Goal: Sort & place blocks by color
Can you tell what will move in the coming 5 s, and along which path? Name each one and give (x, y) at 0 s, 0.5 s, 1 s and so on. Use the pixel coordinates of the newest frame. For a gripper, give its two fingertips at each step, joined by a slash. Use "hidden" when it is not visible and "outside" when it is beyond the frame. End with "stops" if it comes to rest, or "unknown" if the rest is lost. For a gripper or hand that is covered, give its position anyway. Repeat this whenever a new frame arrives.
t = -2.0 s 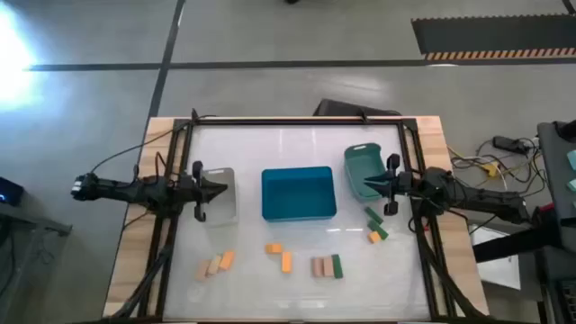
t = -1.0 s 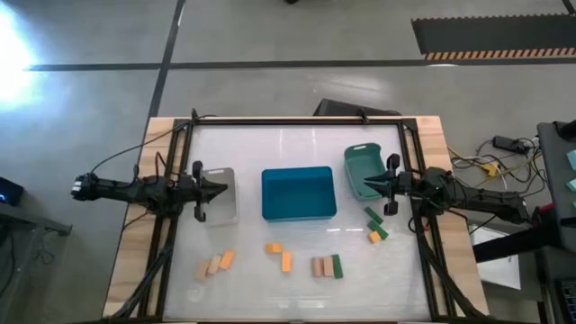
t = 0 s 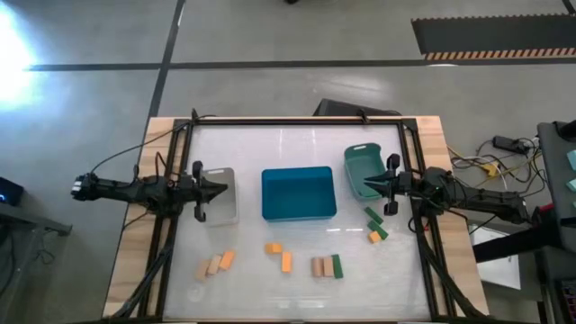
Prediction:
robot's left gripper: (229, 189)/(229, 189) (229, 189)/(229, 189) (229, 189)/(229, 189) (228, 187)/(228, 187) (214, 173)/(214, 173) (214, 170)/(214, 170) (234, 168)/(234, 168) (266, 173)/(266, 173) (286, 188)/(286, 188) (279, 225)/(279, 225) (274, 249)/(274, 249)
robot's right gripper: (362, 185)/(362, 183) (362, 185)/(362, 183) (362, 185)/(362, 183) (362, 185)/(362, 183) (363, 183)/(363, 181) (364, 181)/(364, 179) (379, 172)/(379, 170) (386, 170)/(386, 168) stops

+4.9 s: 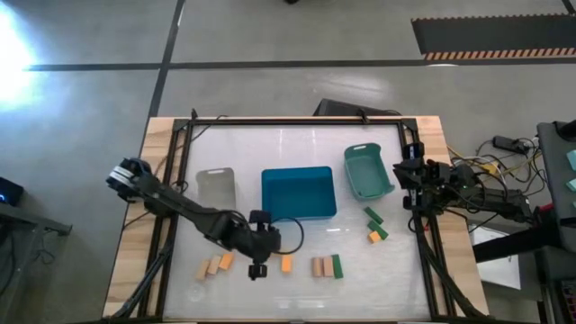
orange block: hidden hidden (274, 248) (274, 249) (275, 249) (275, 250) (277, 252) (278, 241) (284, 211) (288, 193) (288, 193)
robot's left gripper: (276, 247)/(276, 247) (271, 247)/(271, 255) (271, 242)/(272, 255) (272, 241)/(273, 253) (274, 242)/(275, 254) (273, 245)/(274, 253) (275, 249)/(275, 257) (277, 237)/(277, 245) (275, 203)/(276, 211) (288, 183)/(290, 190) (287, 187)/(288, 194)

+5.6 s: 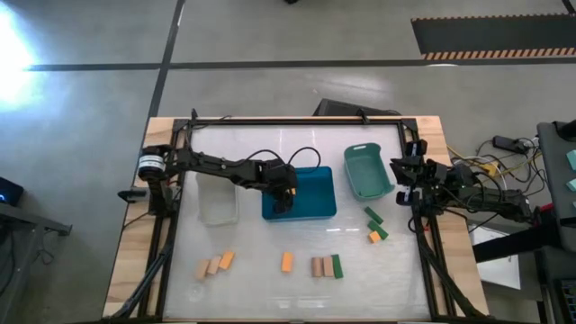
robot's left gripper: (287, 186)/(288, 194) (287, 185)/(288, 193) (290, 180)/(292, 189) (287, 193)/(288, 203) (279, 185)/(281, 195) (264, 178)/(267, 187) stops
robot's right gripper: (381, 164)/(381, 162) (381, 164)/(381, 162) (378, 166)/(378, 164) (368, 172)/(368, 170) (354, 178)/(354, 176) (359, 201)/(359, 199) (370, 219)/(371, 218) (383, 219)/(385, 217) (375, 218)/(382, 212) (371, 219)/(378, 213) (374, 218)/(375, 217)

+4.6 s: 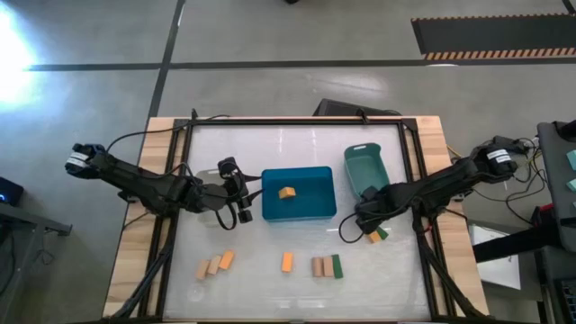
robot's left gripper: (261, 178)/(264, 188) (261, 178)/(264, 188) (262, 178)/(265, 188) (261, 178)/(264, 188) (261, 178)/(264, 188) (261, 179)/(265, 188) (265, 208)/(269, 215) (231, 257)/(238, 262) (230, 257)/(236, 262) (224, 254)/(231, 259) (222, 251)/(234, 259)
robot's right gripper: (371, 219)/(378, 214) (374, 219)/(375, 218) (358, 223)/(359, 221) (364, 173)/(365, 171) (364, 171)/(366, 169) (358, 168)/(363, 163) (339, 159)/(342, 153) (332, 168)/(334, 162) stops

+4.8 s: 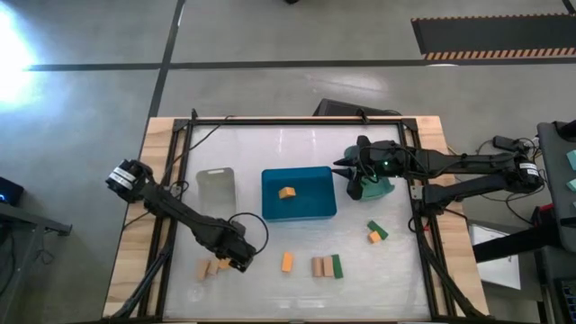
orange block: (227, 260) (227, 260) (230, 255) (285, 225) (291, 200) (291, 193) (291, 192) (290, 192) (294, 190) (304, 185) (309, 184)
robot's left gripper: (222, 252)/(233, 260) (222, 251)/(233, 259) (233, 247)/(237, 252) (287, 221)/(287, 229) (291, 197)/(293, 205) (291, 189)/(293, 197) (292, 185)/(294, 193) (291, 184)/(293, 195) (271, 173)/(274, 184) (267, 172)/(270, 183) (267, 175)/(270, 185)
robot's right gripper: (332, 170)/(334, 165) (333, 170)/(334, 165) (333, 172)/(334, 168) (317, 190)/(315, 183) (296, 204)/(293, 191) (293, 203)/(291, 190) (289, 201)/(286, 189) (287, 199)/(286, 191) (305, 196)/(304, 189) (309, 185)/(310, 178) (312, 185)/(313, 175)

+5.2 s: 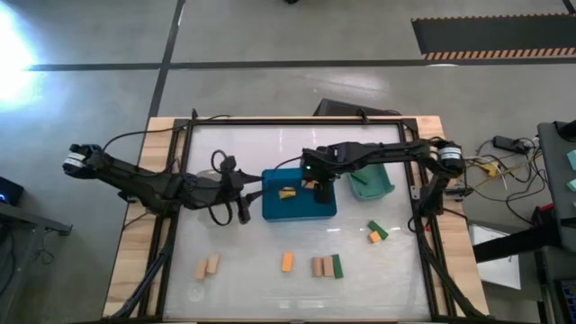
robot's left gripper: (264, 178)/(267, 188) (250, 211)/(255, 217) (212, 261)/(219, 265) (196, 266)/(208, 271) (192, 261)/(204, 266) (194, 263)/(202, 266) (194, 264)/(200, 267) (197, 272)/(204, 275) (189, 265)/(201, 271) (192, 263)/(203, 269) (196, 267)/(202, 270)

